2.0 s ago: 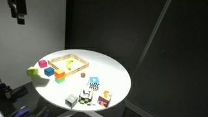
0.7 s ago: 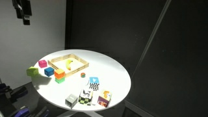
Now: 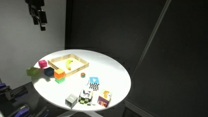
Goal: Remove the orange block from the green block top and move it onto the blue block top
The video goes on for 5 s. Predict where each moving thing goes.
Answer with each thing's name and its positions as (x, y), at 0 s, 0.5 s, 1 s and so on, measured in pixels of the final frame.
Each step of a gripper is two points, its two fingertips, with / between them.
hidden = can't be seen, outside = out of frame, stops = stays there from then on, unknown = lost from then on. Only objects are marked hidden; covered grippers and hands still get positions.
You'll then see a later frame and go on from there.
gripper: (43, 31)/(36, 26) (50, 39)/(44, 33) (57, 46)/(51, 41) (59, 49)/(52, 45) (59, 49)/(52, 45) (61, 54)/(54, 49) (61, 59)/(54, 55) (60, 67)/(54, 62) (60, 70)/(53, 65) (62, 70)/(55, 65) (64, 71)/(58, 66)

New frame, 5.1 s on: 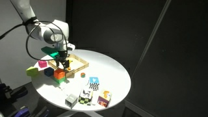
orange block: (59, 74) (59, 74) (59, 74) (59, 74) (59, 74) (58, 72) (57, 67) (54, 63) (50, 60) (48, 61) (48, 64)
gripper: (65, 71)/(58, 67) (65, 73)/(58, 68) (65, 74)/(58, 70) (65, 75)/(58, 71) (63, 75)/(59, 72) (61, 73)/(58, 71) (61, 67)/(57, 65) (57, 61)/(53, 60) (54, 59)/(49, 58) (52, 61)/(47, 60) (51, 64)/(47, 63)

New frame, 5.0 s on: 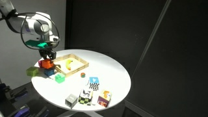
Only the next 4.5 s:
gripper: (51, 64)/(47, 63) (52, 65)/(47, 64) (53, 66)/(48, 65) (55, 66)/(47, 64) (55, 65)/(47, 63) (51, 61)/(44, 58) (49, 58)/(44, 54) (49, 54)/(45, 50) (51, 49)/(44, 45) (50, 47)/(42, 42)

